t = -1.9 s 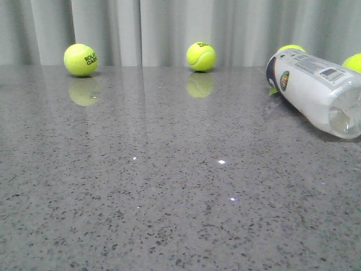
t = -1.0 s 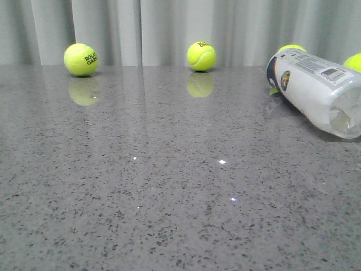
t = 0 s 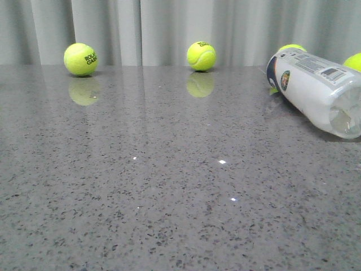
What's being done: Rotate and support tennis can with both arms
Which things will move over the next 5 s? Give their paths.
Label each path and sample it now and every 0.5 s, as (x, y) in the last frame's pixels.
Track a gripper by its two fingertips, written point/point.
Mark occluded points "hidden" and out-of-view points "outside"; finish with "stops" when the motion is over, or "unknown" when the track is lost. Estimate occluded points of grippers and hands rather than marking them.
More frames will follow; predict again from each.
white Wilson tennis ball can: (317, 90) (319, 88) (321, 86) (291, 37) (189, 69) (180, 95) (181, 98) (179, 91) (179, 88) (179, 93) (180, 96)
robot's right gripper: outside (304, 37)/(353, 48) (292, 85)/(331, 93) (254, 35)/(286, 37) (183, 85)/(187, 65) (179, 109)/(179, 87) (182, 113)/(181, 89) (193, 38)/(190, 25) (202, 6)/(202, 6) outside outside

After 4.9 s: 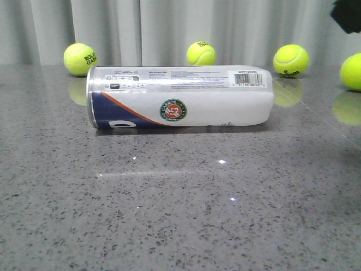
white Wilson tennis ball can: (180, 97) (179, 93) (178, 86) (178, 88) (179, 89) (179, 91) (184, 87) (191, 73) (178, 30) (149, 10) (121, 30)
robot's left gripper: outside outside outside outside outside (50, 60)/(70, 28) (127, 81)/(143, 51) (147, 45)/(149, 38) outside outside outside
robot's right gripper: (341, 6)/(341, 6) outside outside stops

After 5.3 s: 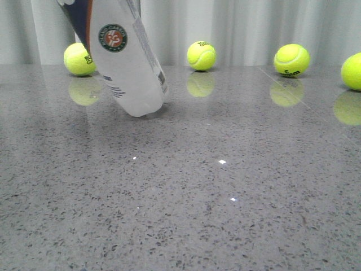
white Wilson tennis ball can: (116, 38) (120, 33) (117, 33) (115, 33) (114, 33) (109, 34) stops

